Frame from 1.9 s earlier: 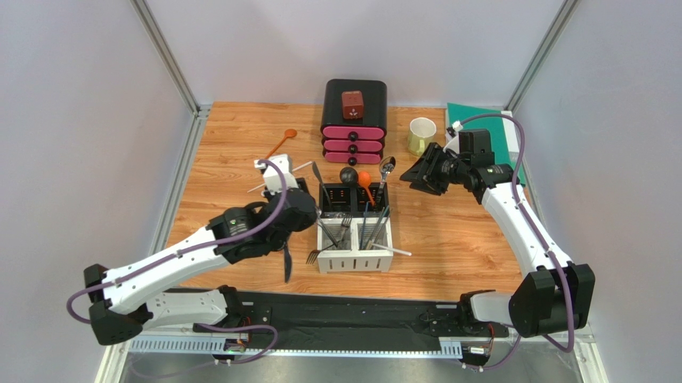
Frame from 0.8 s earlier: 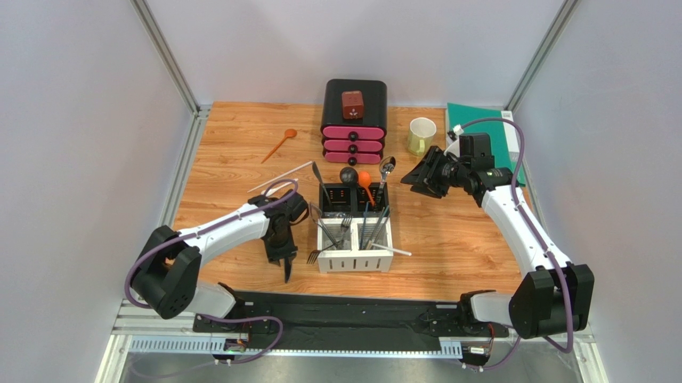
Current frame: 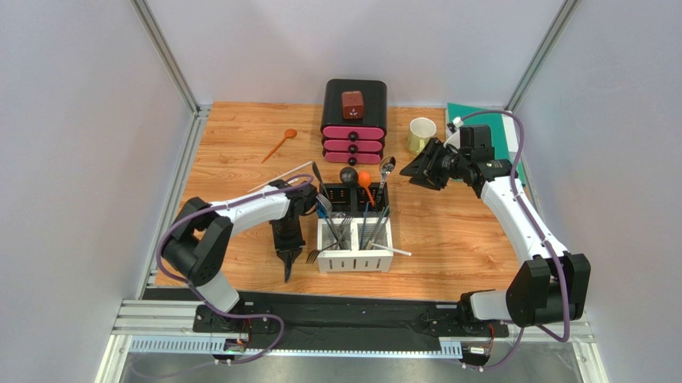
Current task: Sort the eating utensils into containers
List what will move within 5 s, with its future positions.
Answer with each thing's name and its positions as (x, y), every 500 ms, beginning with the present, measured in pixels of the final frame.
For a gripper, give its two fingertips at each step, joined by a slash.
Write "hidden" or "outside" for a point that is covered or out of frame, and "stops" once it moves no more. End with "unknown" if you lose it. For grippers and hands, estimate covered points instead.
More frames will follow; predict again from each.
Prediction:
robot's left gripper: (286, 262)/(291, 261) (282, 265)/(286, 265) (282, 263)/(287, 262) (278, 252)/(283, 250) (293, 254)/(293, 254) (295, 260)/(295, 260) (283, 256)/(283, 256) (284, 254)/(284, 254) (286, 267)/(286, 267) (282, 261)/(282, 261) (281, 255)/(281, 255)
robot's right gripper: (401, 172)/(410, 179) (399, 164)/(407, 171) (397, 162)/(404, 168) (396, 160)/(403, 166) (398, 157)/(405, 163) stops

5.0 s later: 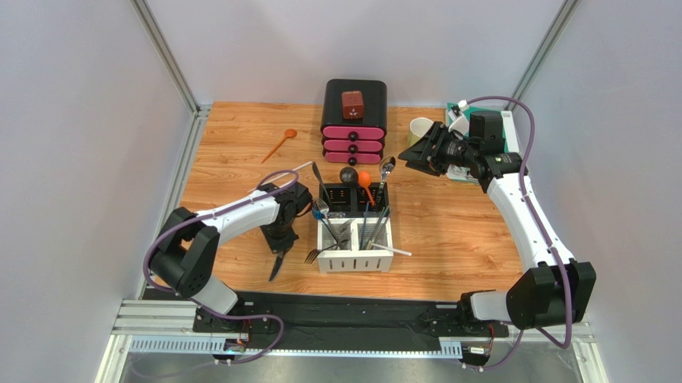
robot's left gripper: (281, 255)/(281, 255) (285, 257)/(285, 257) (281, 257)/(281, 257) (278, 268)/(278, 268) (280, 264)/(280, 264) (273, 256)/(273, 256) (291, 244)/(291, 244) (303, 241)/(303, 241) (298, 251)/(298, 251) (279, 265)/(279, 265) (280, 278)/(280, 278)

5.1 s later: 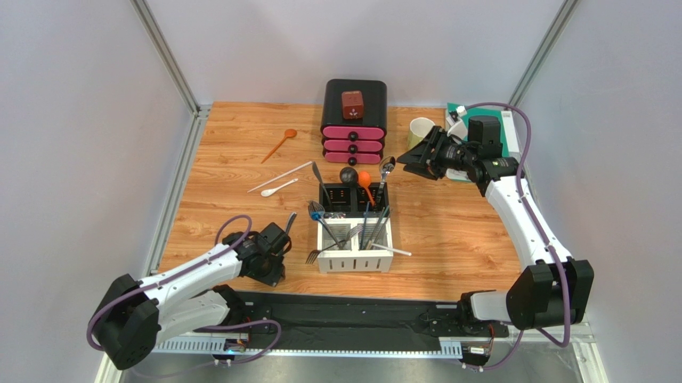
robot's left gripper: (282, 277)/(282, 277) (287, 275)/(287, 275) (284, 274)/(284, 274) (263, 270)/(263, 270) (260, 219)/(260, 219) (232, 201)/(232, 201) (205, 197)/(205, 197) (195, 202)/(195, 202) (196, 204)/(196, 204) (197, 206)/(197, 206) (201, 208)/(201, 208)
robot's right gripper: (398, 159)/(404, 166) (397, 160)/(404, 167) (392, 162)/(398, 169) (390, 163)/(396, 170) (382, 155)/(387, 160) (301, 138)/(301, 138) (275, 245)/(275, 245) (275, 272)/(275, 272) (287, 269)/(287, 269) (274, 260)/(274, 260) (261, 233)/(261, 233)

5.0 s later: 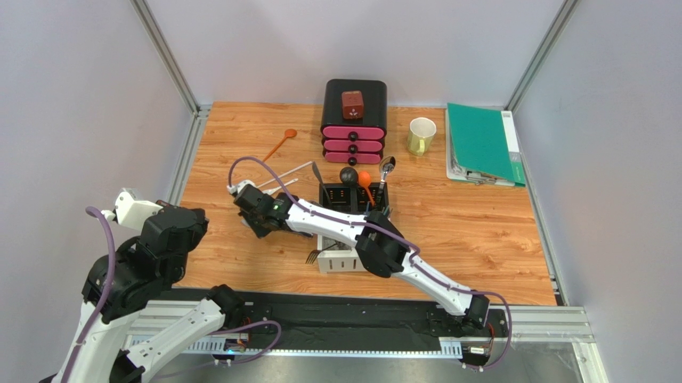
steel table knife: hidden (286, 221) (286, 221) (286, 221) (286, 221) (286, 221) (285, 224) (281, 226) (271, 231) (265, 229) (265, 229)
robot's left gripper: (202, 208)/(202, 208) (217, 217)/(217, 217) (219, 227)/(220, 225) (259, 211)/(267, 207) (280, 225)/(289, 220) (283, 221)/(291, 217) (282, 225)/(286, 224) (281, 230)/(281, 230) (269, 222)/(269, 222) (265, 228)/(272, 226) (264, 233)/(270, 231)
robot's right gripper: (262, 229)/(263, 228) (263, 216)/(272, 210) (248, 164)/(262, 157) (364, 129)/(379, 128) (405, 149)/(418, 151) (410, 150)/(423, 153) (412, 152)/(424, 155) (416, 151)/(428, 154) (412, 154)/(423, 157) stops

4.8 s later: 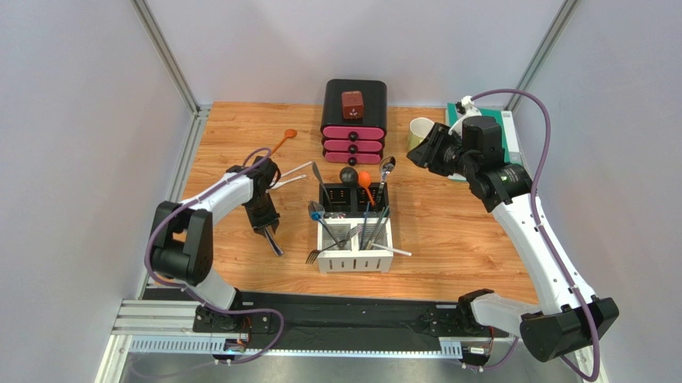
steel table knife: (265, 229) (265, 229) (264, 230) (264, 238) (262, 239) (264, 232) (266, 185) (313, 168) (329, 174) hidden hidden
robot's left gripper: (266, 235)/(273, 232) (260, 231)/(267, 228) (266, 232)/(266, 232) (263, 245)/(263, 245) (261, 237)/(261, 237) (264, 228)/(264, 228) (265, 178)/(265, 178) (313, 158)/(313, 158) (330, 170)/(330, 170) (342, 181)/(342, 181) (332, 195)/(335, 195)
robot's right gripper: (409, 155)/(420, 158) (412, 157)/(422, 160) (412, 156)/(423, 160) (411, 156)/(421, 160) (408, 155)/(417, 159) (407, 156)/(416, 160) (405, 156)/(414, 160) (404, 155)/(413, 160) (407, 157)/(416, 161) (406, 166)/(414, 170) (406, 167)/(413, 171)

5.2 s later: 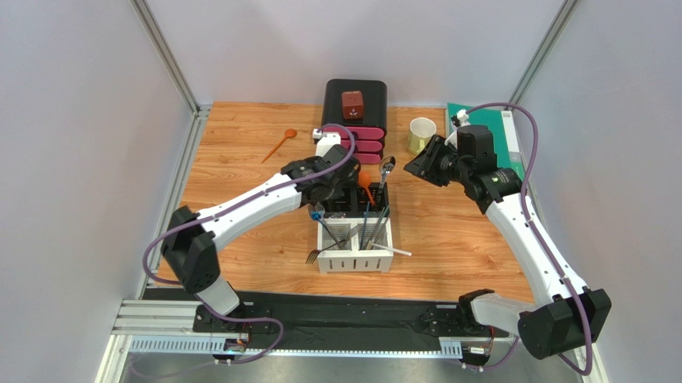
robot's left gripper: (327, 187)/(333, 187) (295, 149)/(303, 148) (261, 153)/(269, 154) (273, 177)/(282, 179) (281, 178)/(290, 180) (282, 179)/(287, 180) (282, 183)/(288, 185) (283, 173)/(289, 175) (286, 180)/(292, 182) (286, 183)/(291, 185) (287, 178)/(292, 179)
robot's right gripper: (406, 167)/(413, 171) (407, 167)/(415, 171) (411, 166)/(421, 172) (412, 174)/(422, 180) stops

